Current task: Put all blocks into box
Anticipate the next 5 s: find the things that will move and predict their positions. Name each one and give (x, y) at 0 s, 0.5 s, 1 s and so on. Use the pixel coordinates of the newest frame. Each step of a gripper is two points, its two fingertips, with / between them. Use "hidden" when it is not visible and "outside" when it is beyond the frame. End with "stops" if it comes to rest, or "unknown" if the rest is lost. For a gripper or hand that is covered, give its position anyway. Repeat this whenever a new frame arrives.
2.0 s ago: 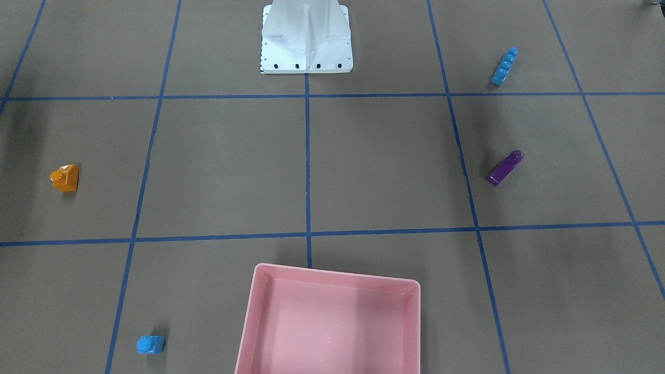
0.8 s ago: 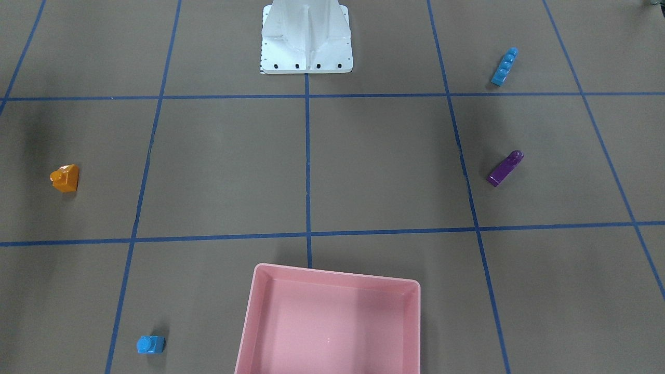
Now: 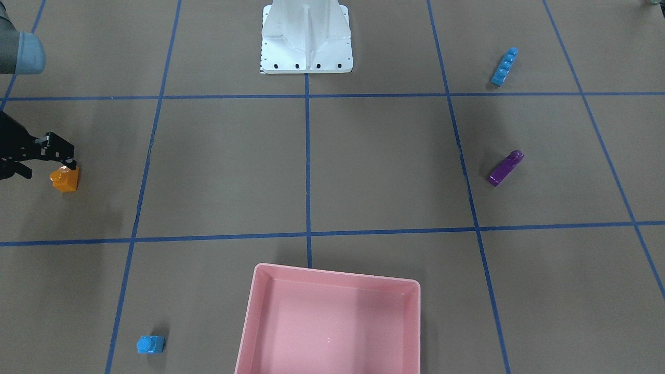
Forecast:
orange block: (65, 178) (65, 178) (65, 178) (64, 176) (57, 169) (49, 163) (89, 188) (155, 233) (221, 277) (261, 303) (278, 314)
robot's left gripper: outside outside outside outside outside (624, 149)/(581, 136) (574, 151)/(535, 137) (543, 163)/(507, 149) (534, 168)/(500, 154) stops
robot's right gripper: (74, 167)/(33, 175) (82, 166)/(42, 174) (82, 174)/(45, 181) (73, 179)/(58, 182) (43, 173)/(28, 175) (45, 160)/(28, 162) (98, 170)/(80, 169) (184, 203)/(166, 199) (245, 270)/(226, 266) (282, 312)/(263, 308) (302, 322)/(284, 320)

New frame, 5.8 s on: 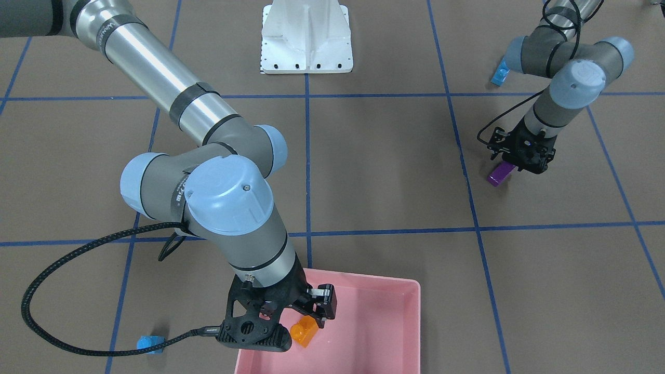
small blue block: (151, 344) (151, 344) (151, 344) (151, 344) (151, 344) (151, 344) (151, 344) hidden hidden (149, 359) (183, 353)
long purple block: (505, 168) (484, 166) (463, 164) (435, 176) (380, 253) (373, 299) (366, 346) (365, 355) (361, 354) (353, 352) (350, 351)
robot's left gripper: (519, 169)/(493, 158) (509, 166)/(497, 161) (488, 151)/(476, 147) (435, 167)/(421, 164) (383, 245)/(366, 244) (374, 330)/(355, 332) (372, 341)/(353, 344) (367, 339)/(348, 341) (373, 335)/(338, 344) (380, 320)/(329, 332) (457, 260)/(405, 263)
robot's right gripper: (320, 322)/(281, 320) (311, 321)/(256, 318) (230, 302)/(171, 306) (161, 309)/(101, 320) (151, 330)/(94, 343) (161, 337)/(108, 349) (172, 341)/(123, 354) (170, 342)/(126, 353) (152, 350)/(134, 354) (153, 359)/(133, 363) (221, 346)/(201, 347)

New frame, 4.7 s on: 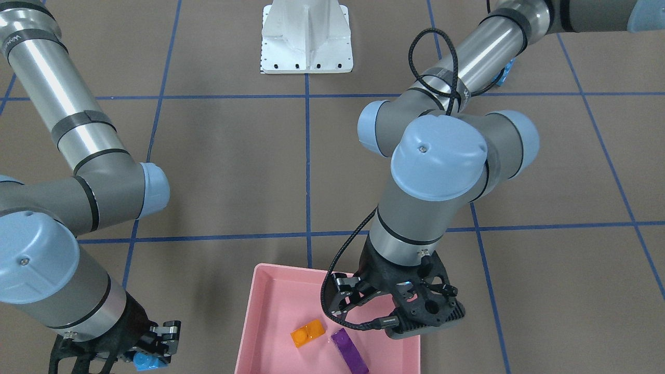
small blue block: (149, 359) (199, 350) (249, 340) (299, 330) (337, 306) (345, 300) stops
robot's left gripper: (395, 305)/(343, 316) (487, 236)/(436, 236) (553, 163)/(507, 158) (578, 122)/(534, 119) (574, 99)/(536, 95) (541, 77)/(508, 74) (533, 62)/(501, 59) (521, 62)/(491, 59) (519, 67)/(488, 64) (518, 68)/(489, 65) (510, 69)/(495, 67)
robot's right gripper: (170, 356)/(149, 360) (245, 341)/(225, 342) (289, 338)/(270, 340) (312, 330)/(293, 332) (339, 318)/(287, 323) (330, 283)/(275, 285) (290, 255)/(237, 255) (280, 247)/(228, 246) (280, 245)/(227, 245) (258, 219)/(204, 220) (179, 179)/(121, 183)

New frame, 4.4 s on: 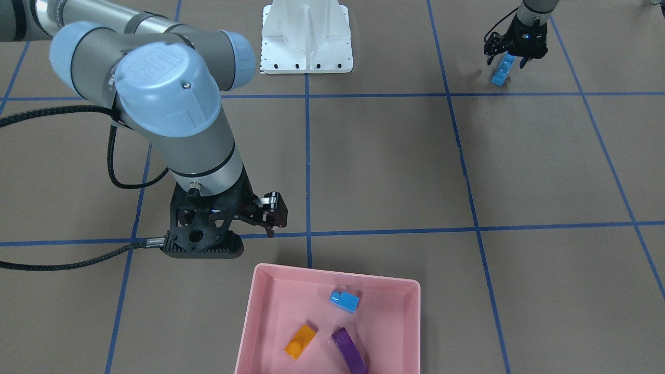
long blue studded block: (504, 66) (506, 59) (508, 52) (505, 48) (479, 63) (454, 78) (441, 110) (435, 158) (422, 225) (407, 295) (373, 337)
robot's left gripper: (519, 68)/(489, 65) (513, 70)/(492, 67) (515, 61)/(504, 59) (509, 50)/(499, 47) (478, 74)/(469, 70) (458, 85)/(449, 80) (439, 105)/(427, 101) (441, 162)/(428, 160) (429, 227)/(414, 227) (417, 296)/(399, 300) (382, 346)/(364, 351)
robot's right gripper: (268, 231)/(215, 231) (201, 184)/(144, 187) (109, 172)/(48, 180) (60, 153)/(0, 164) (53, 150)/outside (46, 150)/outside (34, 148)/outside (3, 137)/outside outside outside outside

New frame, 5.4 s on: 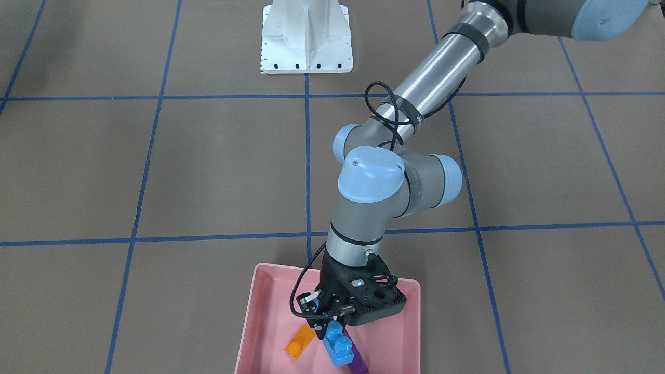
orange block: (300, 341) (296, 346) (291, 352) stops
long blue studded block: (331, 335) (326, 326) (320, 317) (317, 313) stops
robot's left gripper: (338, 332)/(322, 336) (327, 319)/(293, 329) (325, 315)/(279, 327) (321, 315)/(274, 327) (316, 312)/(269, 324) (313, 310)/(266, 321) (312, 309)/(264, 319) (310, 308)/(262, 318) (307, 305)/(259, 314) (298, 299)/(249, 306) (297, 295)/(248, 302)

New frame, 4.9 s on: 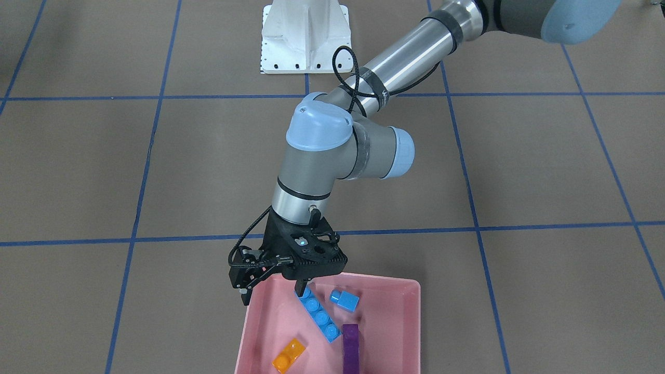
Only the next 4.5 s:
orange block: (289, 355) (289, 355) (289, 355) (289, 355) (289, 355) (289, 355) (289, 355) (286, 359) (282, 363) (278, 367)
green block: hidden hidden hidden hidden (127, 271) (193, 292) (280, 319) (298, 331) (297, 339) (296, 347)
robot's left gripper: (296, 295)/(247, 302) (306, 292)/(258, 298) (318, 286)/(272, 291) (356, 272)/(316, 277) (466, 262)/(431, 268) (594, 230)/(563, 232) (632, 180)/(600, 179) (657, 162)/(624, 163) outside/(648, 153) outside
robot's right gripper: outside outside outside outside (106, 258)/(85, 264) (244, 300)/(224, 305) (304, 320)/(285, 324) (325, 310)/(277, 322) (225, 281)/(162, 301) (77, 219)/(17, 236)

